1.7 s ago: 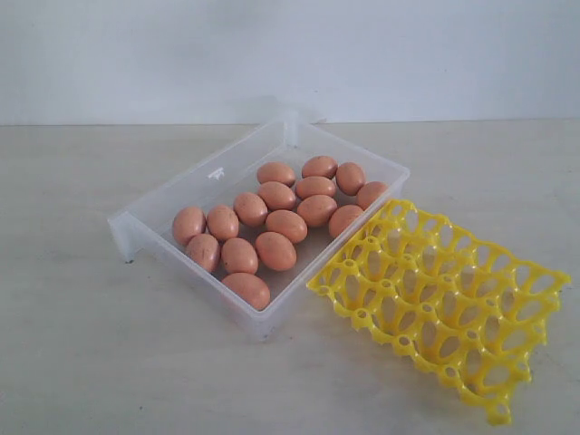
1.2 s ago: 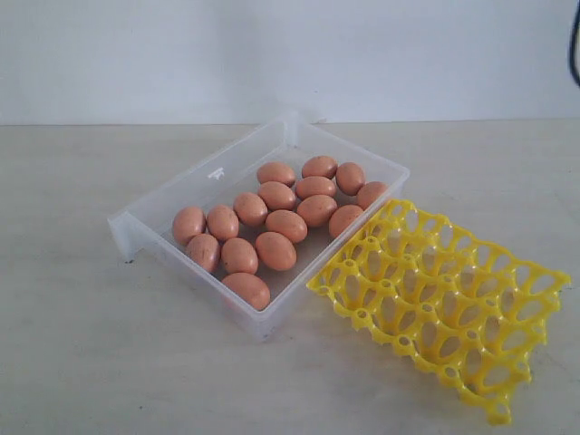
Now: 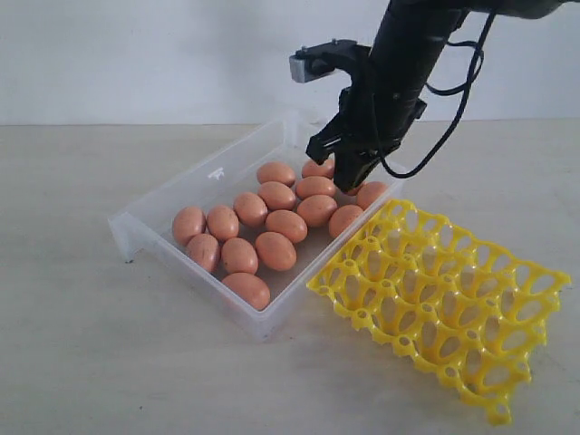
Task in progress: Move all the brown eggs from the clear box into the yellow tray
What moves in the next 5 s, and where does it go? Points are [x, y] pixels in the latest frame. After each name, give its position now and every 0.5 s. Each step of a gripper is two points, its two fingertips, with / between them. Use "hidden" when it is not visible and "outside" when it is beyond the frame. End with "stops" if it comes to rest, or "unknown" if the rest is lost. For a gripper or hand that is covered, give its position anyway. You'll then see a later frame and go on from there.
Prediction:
brown egg: [275, 251] [275, 251] [275, 251] [273, 254] [277, 254] [277, 252] [277, 191] [387, 149] [442, 143] [389, 199] [343, 263]
brown egg: [285, 226] [285, 226] [285, 226] hidden hidden hidden [282, 214] [277, 222] [273, 227] stops
robot's right gripper: [340, 185]/[346, 182] [271, 221]/[296, 203] [269, 240]/[293, 221] [264, 253]/[288, 234] [258, 266]/[283, 247] [260, 268]/[281, 253] [259, 220]/[281, 203] [294, 157]/[327, 148] [436, 150]/[469, 166] [359, 168]/[372, 173] [326, 280]/[336, 256]

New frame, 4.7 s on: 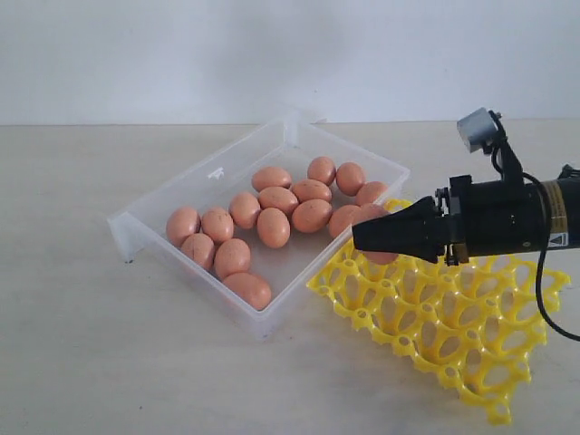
brown egg: [376, 234] [344, 263] [344, 265] [349, 272] [353, 280] [355, 285] stops
robot's right gripper: [356, 233]/[366, 231] [332, 267]/[346, 244] [325, 282]/[338, 261] [324, 283]/[342, 257] [323, 280]/[343, 254] [308, 119]/[329, 108] [331, 51]/[336, 49] [485, 23]/[485, 23] [340, 167]/[340, 167] [258, 211]/[284, 197] [266, 232]/[292, 220]

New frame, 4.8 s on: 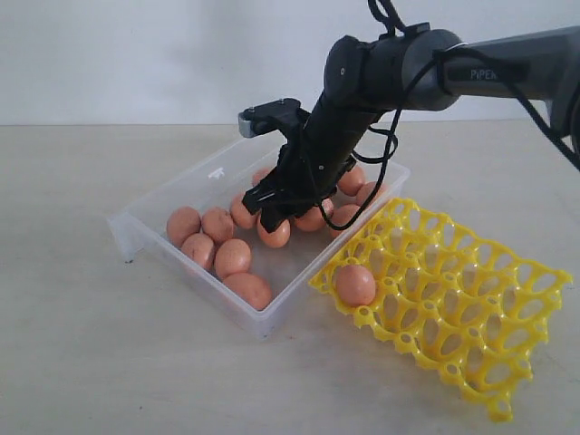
brown egg: [273, 227] [277, 221] [279, 208] [278, 186] [275, 141] [344, 136] [445, 140] [408, 153] [384, 192] [374, 228] [372, 241]
robot's right gripper: [266, 226]/[292, 213] [266, 236]/[291, 226] [265, 234]/[290, 224] [259, 189]/[285, 180] [255, 164]/[284, 156] [316, 156]/[347, 144] [426, 158]/[466, 155] [380, 144]/[402, 156] [363, 208]/[375, 209] [375, 234]/[392, 231] [354, 256]/[373, 247]

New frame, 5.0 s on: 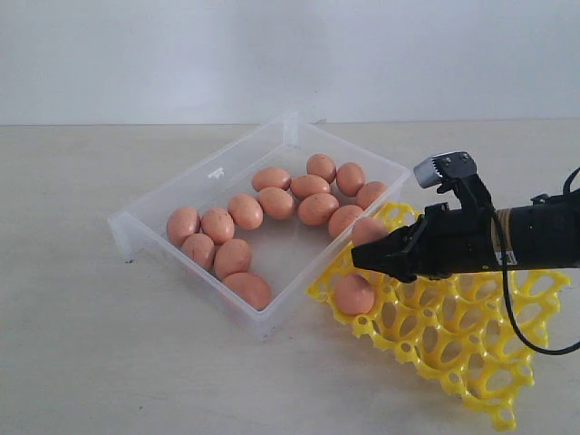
brown egg: [354, 295] [361, 304] stops
brown egg: [372, 241] [382, 257] [387, 274] stops
yellow egg tray: [442, 301] [450, 309] stops
robot's right gripper: [354, 256]/[373, 247] [367, 277]/[384, 261] [369, 283]/[391, 258] [369, 210]/[396, 189] [394, 153]/[395, 152] [452, 126]/[453, 125] [355, 195]/[356, 194] [313, 182]/[314, 181] [303, 213]/[308, 176] [303, 230]/[309, 194] [314, 225]/[326, 203]

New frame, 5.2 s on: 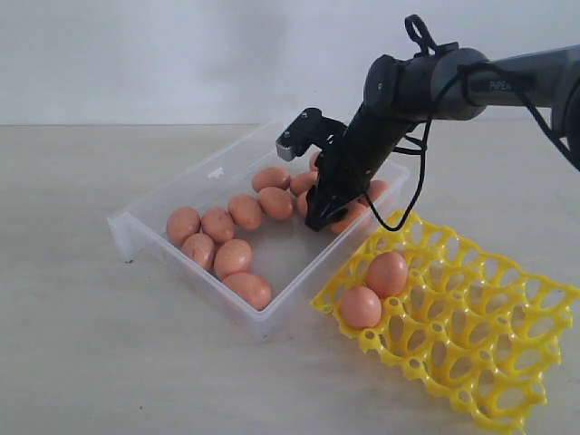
brown egg: [314, 204] [307, 201] hidden [522, 82] [461, 158] [414, 195] [416, 223] [411, 222] [410, 233] [405, 242] [405, 248]
brown egg: [275, 203] [279, 204] [295, 208] stops
robot's right gripper: [311, 224]/[326, 203] [298, 204]/[315, 186] [287, 189]/[311, 178] [408, 108]/[448, 101] [443, 133]/[455, 146] [403, 198]/[415, 197] [399, 239]/[416, 230] [393, 239]/[409, 232] [393, 249]/[410, 241] [393, 249]/[411, 241] [398, 240]/[417, 235]

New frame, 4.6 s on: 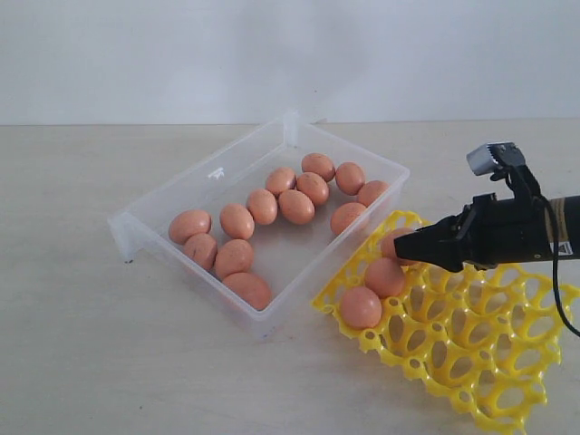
brown egg: [295, 208] [295, 208] [295, 208] [295, 208] [295, 208] [295, 208] [295, 208] [297, 206] [300, 206] [311, 198] [358, 144]
robot's right gripper: [395, 247]/[413, 240] [398, 239]/[417, 235] [415, 203]/[425, 203] [364, 140]/[364, 140] [426, 108]/[426, 108] [341, 173]/[341, 172] [290, 190]/[314, 176] [285, 205]/[308, 192] [284, 214]/[306, 203] [285, 215]/[307, 205] [296, 158]/[324, 153]

